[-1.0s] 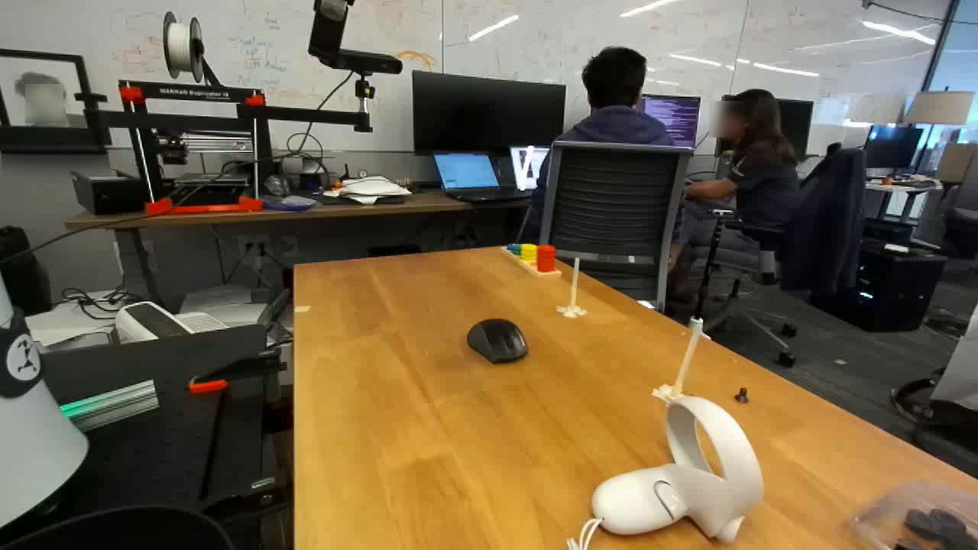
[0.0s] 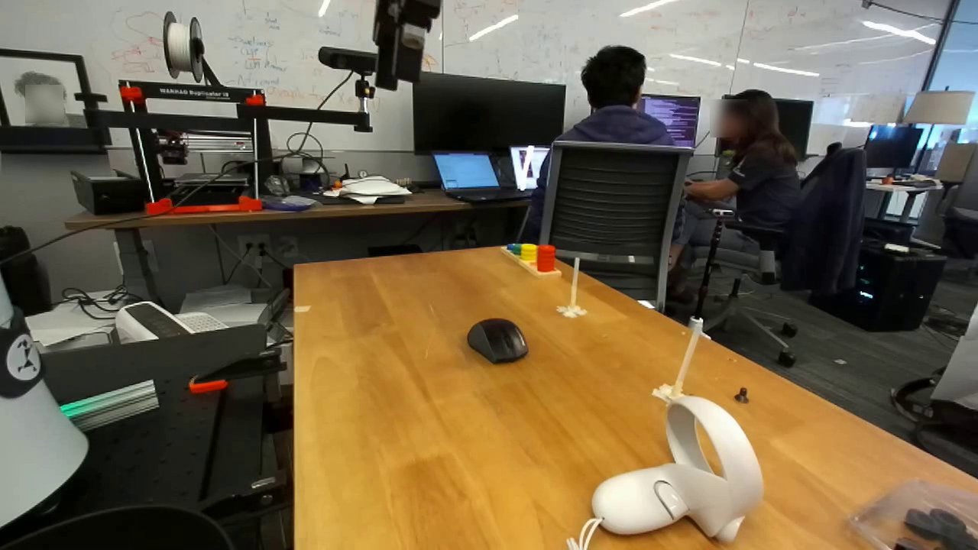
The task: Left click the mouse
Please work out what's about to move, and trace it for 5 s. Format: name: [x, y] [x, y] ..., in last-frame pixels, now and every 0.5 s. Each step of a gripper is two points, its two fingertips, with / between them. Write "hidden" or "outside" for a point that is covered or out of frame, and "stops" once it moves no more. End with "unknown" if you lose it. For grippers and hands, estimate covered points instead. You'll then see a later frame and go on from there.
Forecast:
gripper: [408, 81]/[387, 90] [504, 162]/[477, 161] [523, 242]/[514, 238] [520, 283]/[519, 282] [513, 311]/[512, 311] [512, 327]/[512, 327] [512, 332]/[511, 331] [516, 328]/[515, 328] [542, 288]/[541, 287] [558, 216]/[557, 216] [560, 162]/[549, 161]

